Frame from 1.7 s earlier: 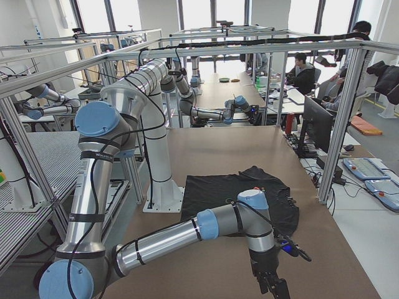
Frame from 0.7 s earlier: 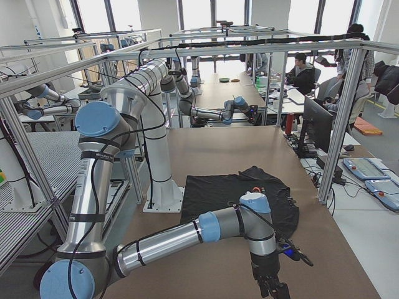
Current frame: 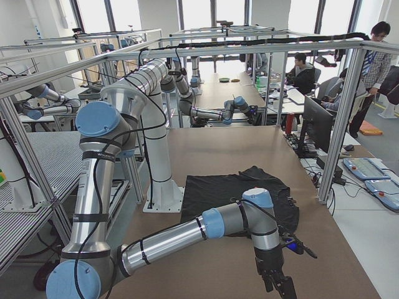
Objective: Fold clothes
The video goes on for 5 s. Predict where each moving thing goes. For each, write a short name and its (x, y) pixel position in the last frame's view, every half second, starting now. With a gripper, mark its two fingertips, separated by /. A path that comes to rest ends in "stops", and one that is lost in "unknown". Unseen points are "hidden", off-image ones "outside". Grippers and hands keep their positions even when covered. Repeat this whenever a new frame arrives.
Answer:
left gripper: (252, 125)/(255, 123) (256, 131)/(258, 130) (259, 138)/(262, 136) (263, 144)/(264, 142) (264, 146)/(265, 145) (265, 149)/(266, 148) stops
right gripper: (289, 298)/(297, 298) (295, 298)/(302, 298) (302, 298)/(308, 298) (306, 297)/(311, 296) (295, 283)/(300, 281) (285, 269)/(289, 267) (279, 262)/(283, 260) (277, 262)/(281, 260) (275, 257)/(279, 256) (274, 252)/(276, 252) (273, 238)/(275, 237)

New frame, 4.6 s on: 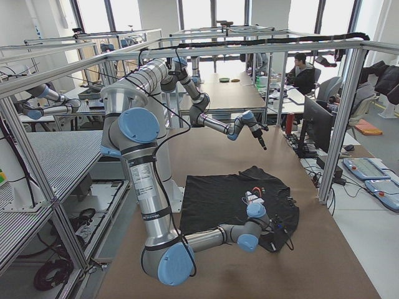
left gripper: (265, 150)/(267, 149) (265, 150)/(267, 149) (266, 151)/(268, 149) (266, 151)/(268, 149) (265, 152)/(267, 151) (264, 154)/(266, 152) (261, 158)/(263, 157) (255, 165)/(258, 163) (251, 168)/(254, 167) (252, 165)/(254, 164) (252, 163)/(254, 162)
right gripper: (273, 251)/(276, 250) (273, 233)/(275, 232) (272, 215)/(275, 214) (272, 197)/(274, 196) (272, 197)/(276, 196) (272, 200)/(277, 198) stops

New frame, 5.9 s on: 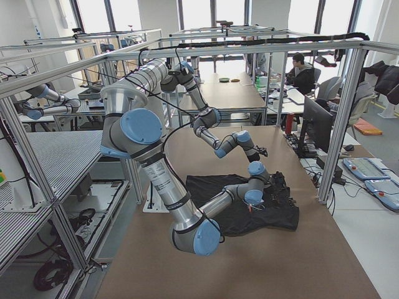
left gripper: (257, 171)/(260, 170) (262, 181)/(265, 179) (261, 180)/(265, 179) (250, 172)/(254, 171) (237, 162)/(241, 162) (222, 165)/(226, 165) (208, 168)/(211, 168) (207, 167)/(210, 167) stops
right gripper: (273, 202)/(278, 199) (273, 202)/(278, 200) (273, 202)/(278, 200) (260, 206)/(265, 204) (244, 210)/(249, 208) (224, 223)/(228, 221) (204, 236)/(208, 234) (197, 237)/(201, 234) (191, 237)/(195, 234) (184, 237)/(188, 235) (184, 235)/(187, 234)

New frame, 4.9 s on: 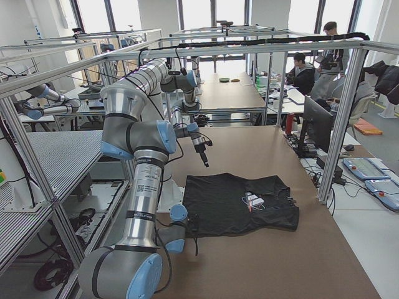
black printed T-shirt: (238, 204) (238, 203) (238, 203) (238, 203) (238, 203) (238, 203) (238, 202) (238, 200) (231, 198) (225, 196) (224, 197)
left gripper: (206, 167)/(209, 166) (198, 170)/(201, 170) (191, 173)/(194, 173) (189, 175)/(192, 174) (188, 175)/(191, 175) (188, 175)/(190, 174) (189, 172)/(191, 171) (191, 168)/(193, 168) (190, 157)/(192, 157) (190, 146)/(191, 146) (191, 144)/(193, 144)
right gripper: (184, 236)/(186, 235) (185, 232)/(187, 231) (186, 227)/(188, 227) (186, 226)/(188, 226) (186, 226)/(188, 226) (186, 226)/(188, 225) (186, 219)/(188, 219) (186, 212)/(187, 211) (183, 201)/(185, 200) (181, 189)/(183, 189) (191, 192)/(193, 192)

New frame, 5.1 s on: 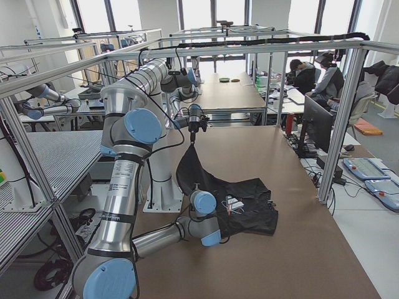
black printed T-shirt: (224, 197) (230, 198) (235, 199) (240, 199) (242, 200) (244, 201) (246, 201) (247, 200) stops
left gripper: (191, 144)/(193, 144) (204, 147)/(206, 147) (217, 150)/(219, 150) (229, 153)/(231, 152) (239, 157)/(241, 157) (245, 159)/(247, 158) (249, 160)/(251, 159) (252, 160)/(254, 159) (254, 160)/(255, 159) stops
right gripper: (193, 193)/(195, 192) (206, 199)/(208, 198) (218, 204)/(220, 204) (231, 210)/(233, 209) (242, 216)/(244, 216) (250, 220)/(252, 220) (257, 224)/(259, 223) (262, 224)/(264, 223) (266, 221)/(268, 221) (270, 220)/(272, 219) (273, 218)/(275, 217)

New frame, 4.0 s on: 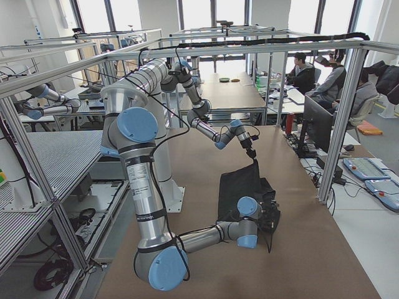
left gripper: (254, 160)/(256, 159) (255, 160)/(257, 159) (256, 160)/(258, 158) (257, 159)/(259, 158) (257, 160)/(260, 158) (257, 160)/(262, 159) (257, 160)/(263, 159) stops
right gripper: (267, 221)/(269, 221) (270, 220)/(272, 219) (274, 218)/(276, 217) (277, 216)/(279, 216) (276, 216)/(279, 215) (274, 216)/(278, 214) (272, 216)/(276, 214) (255, 223)/(258, 221) (237, 229)/(240, 228) (224, 233)/(226, 232) (223, 228)/(226, 227)

